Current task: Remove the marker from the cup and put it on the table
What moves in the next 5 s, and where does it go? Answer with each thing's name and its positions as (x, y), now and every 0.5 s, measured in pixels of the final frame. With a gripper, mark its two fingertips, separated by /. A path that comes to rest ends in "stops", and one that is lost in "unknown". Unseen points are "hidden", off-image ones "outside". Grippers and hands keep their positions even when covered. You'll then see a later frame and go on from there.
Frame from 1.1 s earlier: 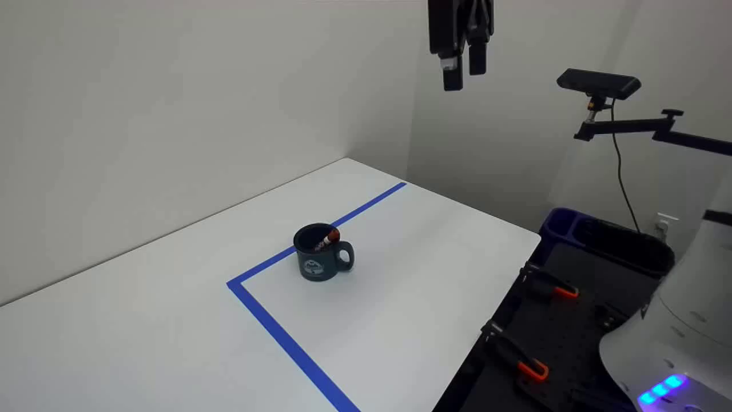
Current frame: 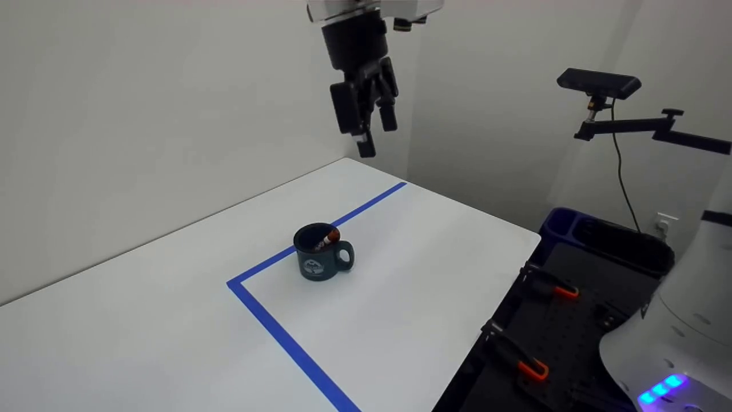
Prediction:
red-capped marker: (323, 244) (323, 244) (323, 244) (323, 244) (323, 244) (323, 244) (323, 244) (322, 243) (321, 242) (321, 241) (326, 225)
gripper: (388, 131)/(368, 155) (346, 170)/(333, 197) (335, 202)/(325, 227) (328, 214)/(318, 238) (319, 217)/(309, 241) (318, 224)/(310, 241) (321, 227)/(315, 239) (324, 232)/(320, 241) (329, 238)/(325, 247) (329, 241)/(326, 245) (326, 224)/(323, 228)

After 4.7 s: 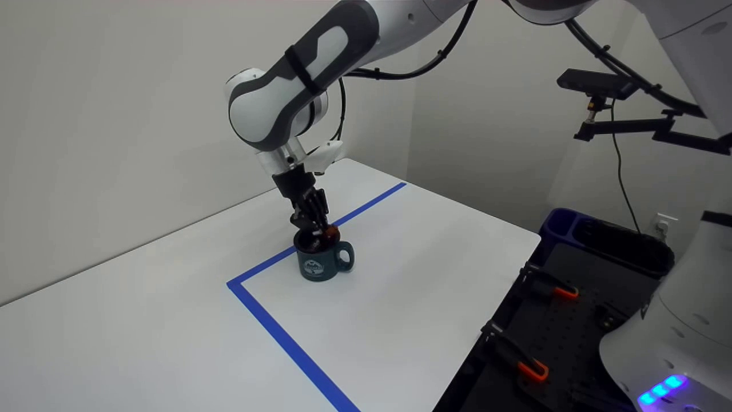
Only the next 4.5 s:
red-capped marker: (320, 240) (331, 212) (343, 187) (359, 204) (360, 226) (359, 234) (361, 239) stops
gripper: (327, 237)/(325, 242) (327, 208)/(324, 212) (350, 184)/(346, 188) (365, 203)/(362, 205) (367, 226)/(363, 229) (365, 234)/(362, 237) (368, 240)/(365, 243) (368, 242)/(365, 244) (369, 235)/(356, 244) (366, 215)/(349, 226)

